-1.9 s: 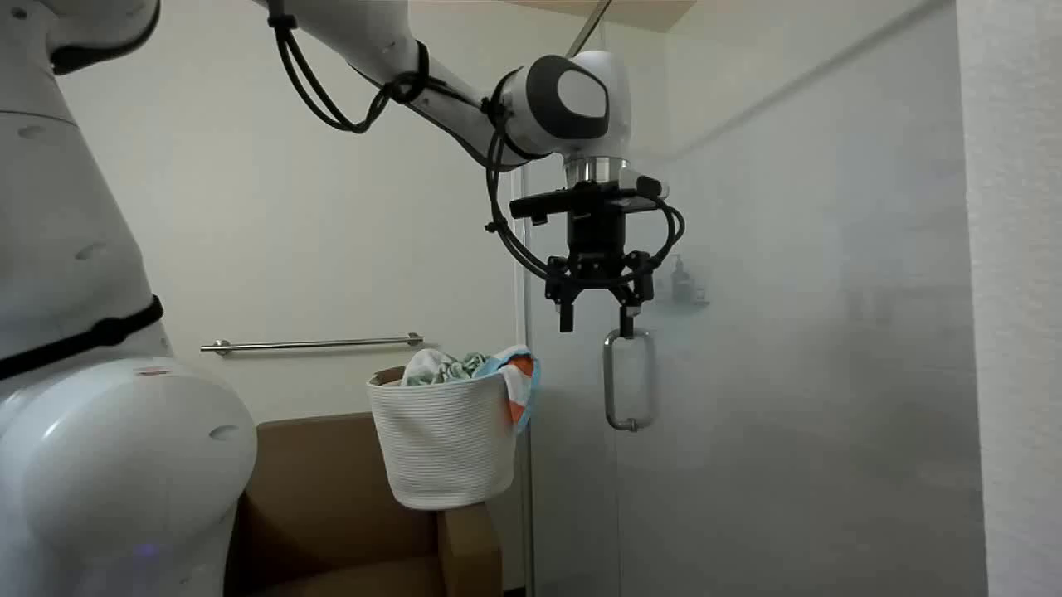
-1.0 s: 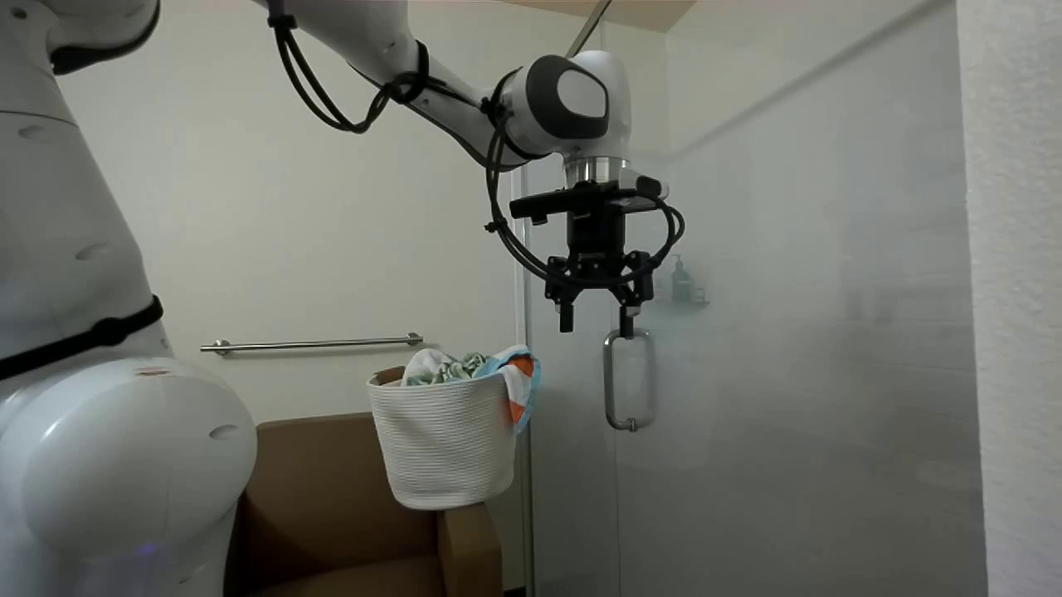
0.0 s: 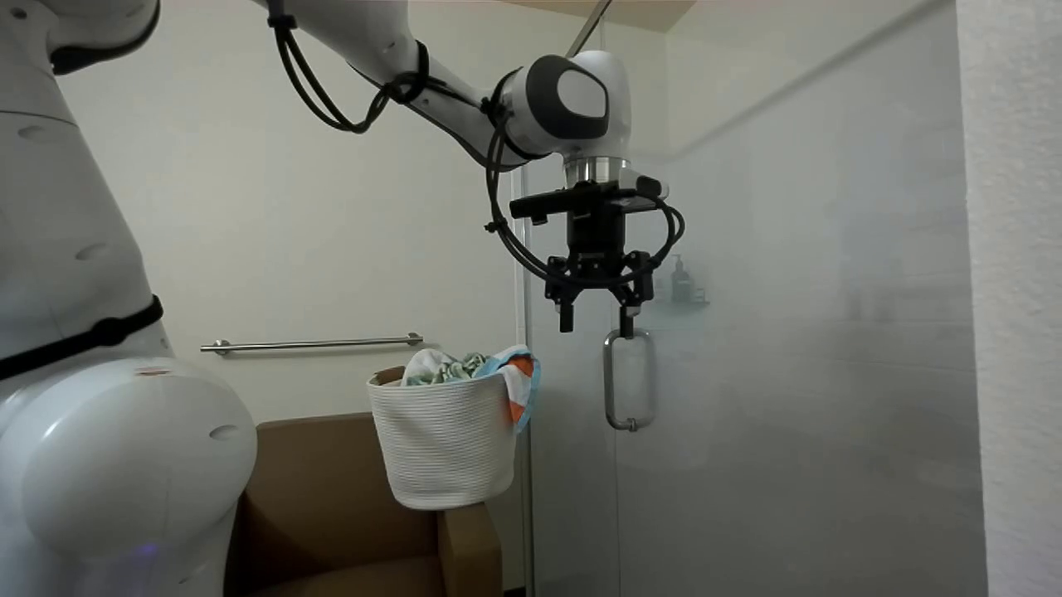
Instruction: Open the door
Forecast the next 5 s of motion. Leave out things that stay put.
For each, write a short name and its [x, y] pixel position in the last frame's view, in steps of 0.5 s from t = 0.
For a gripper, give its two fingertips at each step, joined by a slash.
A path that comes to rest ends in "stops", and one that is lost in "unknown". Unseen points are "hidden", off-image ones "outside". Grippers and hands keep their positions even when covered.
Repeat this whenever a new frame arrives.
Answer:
gripper: [625, 337]/[570, 333] [624, 337]/[570, 333] [620, 330]/[565, 327] [609, 303]/[553, 295] [604, 284]/[552, 261] [597, 285]/[550, 252] [583, 308]/[547, 267] [562, 323]/[531, 279] stops

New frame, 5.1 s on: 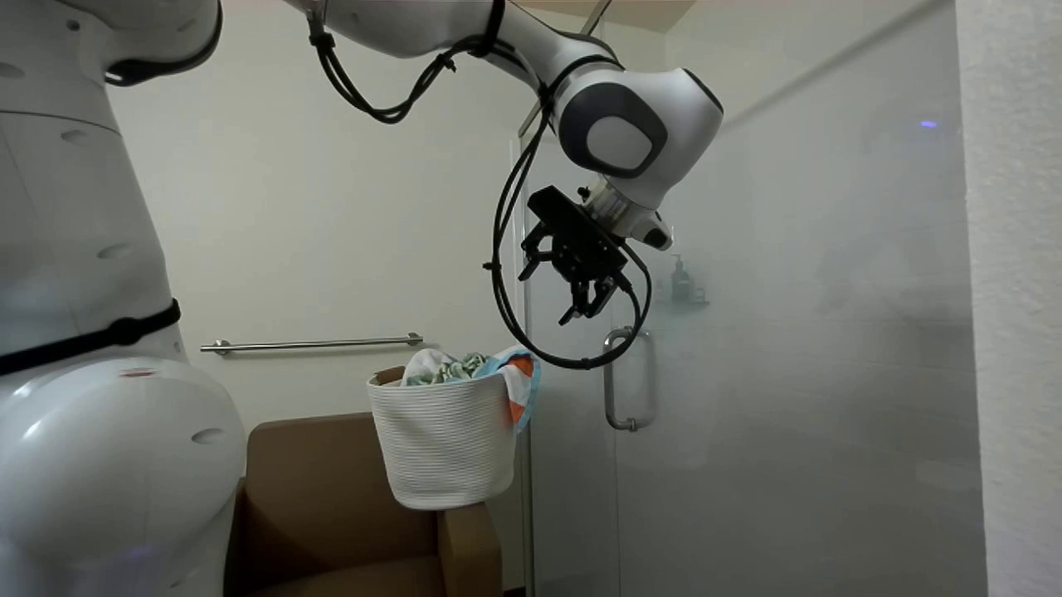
gripper: [560, 323]/[524, 283] [553, 319]/[517, 279] [541, 298]/[508, 260] [554, 295]/[525, 255] [569, 288]/[534, 255] [573, 283]/[532, 262] [586, 294]/[542, 279] [604, 314]/[559, 299] [609, 334]/[564, 317] [603, 346]/[561, 328] [613, 344]/[572, 327]

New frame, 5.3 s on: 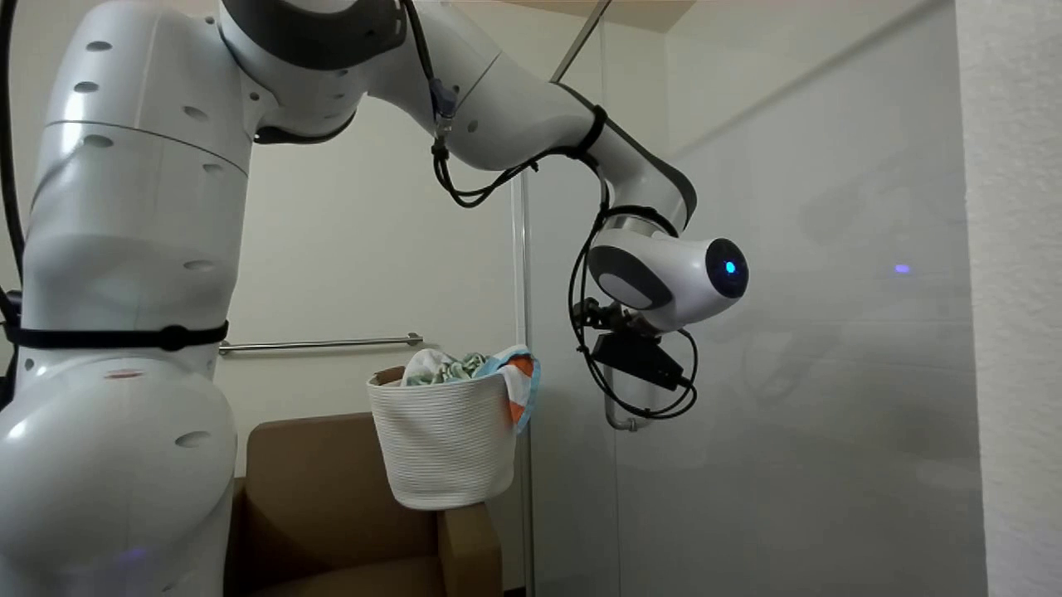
gripper: [617, 344]/[577, 327] [623, 350]/[582, 334] [620, 352]/[580, 336] [622, 351]/[583, 335] [625, 356]/[586, 341] [626, 367]/[588, 353] [622, 377]/[584, 364] [620, 383]/[583, 370] [615, 378]/[579, 365] [608, 376]/[573, 364] [605, 379]/[570, 366]

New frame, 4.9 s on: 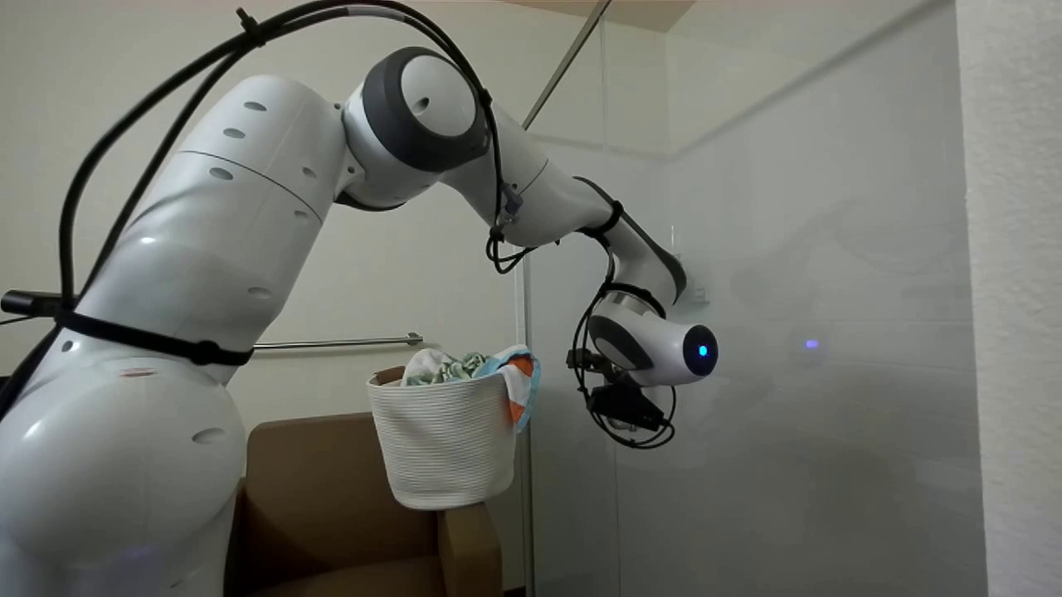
gripper: [606, 378]/[571, 365] [601, 383]/[566, 369] [599, 390]/[564, 375] [603, 388]/[569, 371] [622, 370]/[587, 351] [621, 369]/[586, 351] [616, 370]/[581, 351] [609, 373]/[575, 354] [609, 373]/[575, 354] [615, 376]/[581, 356] [613, 358]/[579, 340]

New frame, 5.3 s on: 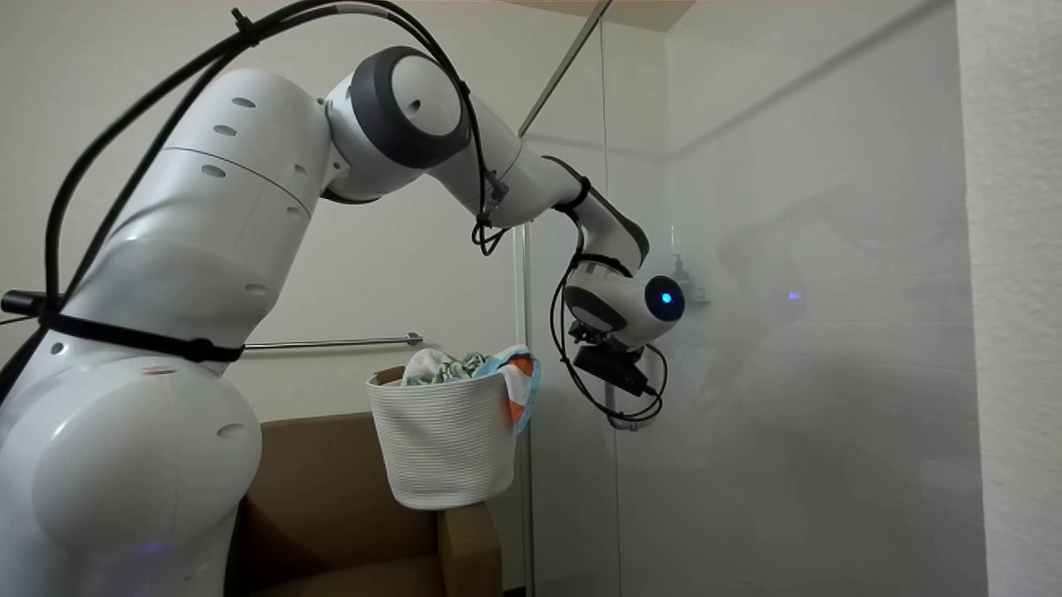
gripper: [612, 359]/[577, 341] [610, 365]/[574, 350] [609, 368]/[573, 354] [605, 371]/[569, 356] [546, 379]/[517, 358] [553, 378]/[523, 356] [595, 353]/[562, 333] [614, 334]/[579, 317] [623, 344]/[586, 327] [623, 357]/[587, 339] [613, 367]/[578, 349]

